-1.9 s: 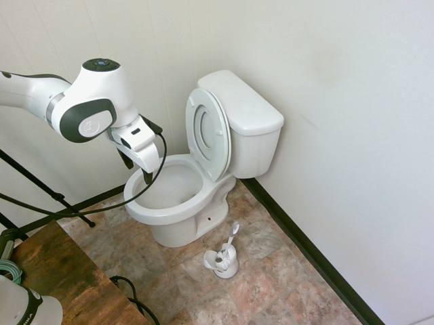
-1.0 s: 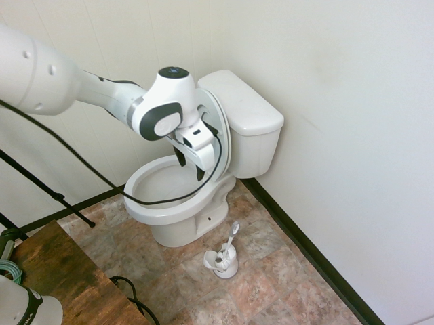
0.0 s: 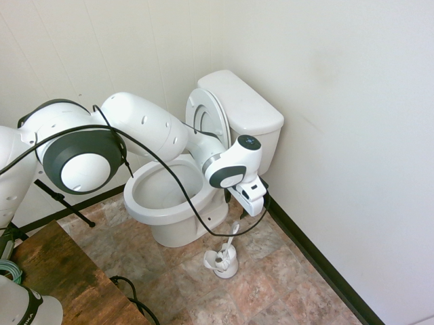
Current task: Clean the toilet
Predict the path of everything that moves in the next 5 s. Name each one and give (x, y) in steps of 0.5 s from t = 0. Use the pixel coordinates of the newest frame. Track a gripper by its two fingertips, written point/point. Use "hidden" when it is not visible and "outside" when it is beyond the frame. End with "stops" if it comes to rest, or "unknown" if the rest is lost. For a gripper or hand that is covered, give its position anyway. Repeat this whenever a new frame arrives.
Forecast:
white toilet brush: (227, 248) (227, 248) (227, 248) (227, 248) (227, 248) (227, 248) (227, 248) (226, 250) (225, 250) (222, 244) (212, 228)
robot gripper: (227, 202)/(241, 219) (229, 205)/(242, 221) (227, 216)/(239, 233) (228, 220)/(239, 236) (228, 223)/(239, 239) (231, 225)/(237, 235) (232, 228)/(236, 234) (230, 233)/(233, 238) (227, 234)/(231, 239) (221, 225)/(225, 230) (207, 206)/(211, 211)

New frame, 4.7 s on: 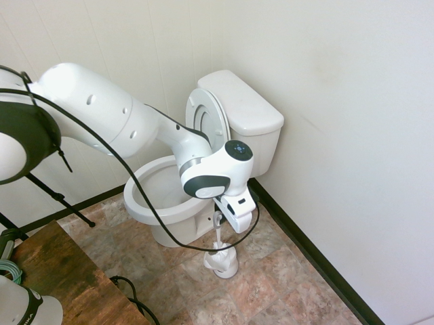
white toilet brush: (219, 240) (205, 217) (192, 194) (163, 170) (162, 161) (169, 165) (177, 171) (168, 184) (165, 191) (170, 186) (176, 179)
robot gripper: (217, 219)/(220, 224) (199, 196)/(203, 200) (181, 172)/(185, 176) (150, 148)/(154, 152) (151, 143)/(155, 145) (159, 145)/(162, 148) (166, 150)/(169, 152) (152, 167)/(155, 169) (149, 180)/(153, 183) (156, 173)/(159, 176) (163, 164)/(167, 167)

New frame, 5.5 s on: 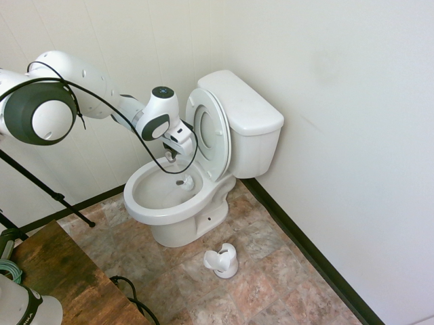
white toilet brush: (181, 172) (177, 171) (169, 162) (181, 159) (218, 187) (226, 218) (224, 231) (220, 237) (222, 240) (224, 243) (227, 246)
robot gripper: (170, 156)/(174, 158) (166, 153)/(169, 156) (156, 143)/(160, 146) (165, 139)/(169, 142) (205, 164)/(209, 168) (219, 192)/(223, 196) (221, 205)/(224, 210) (219, 212)/(222, 217) (222, 217)/(225, 222) (227, 222)/(230, 227) (232, 227)/(235, 232)

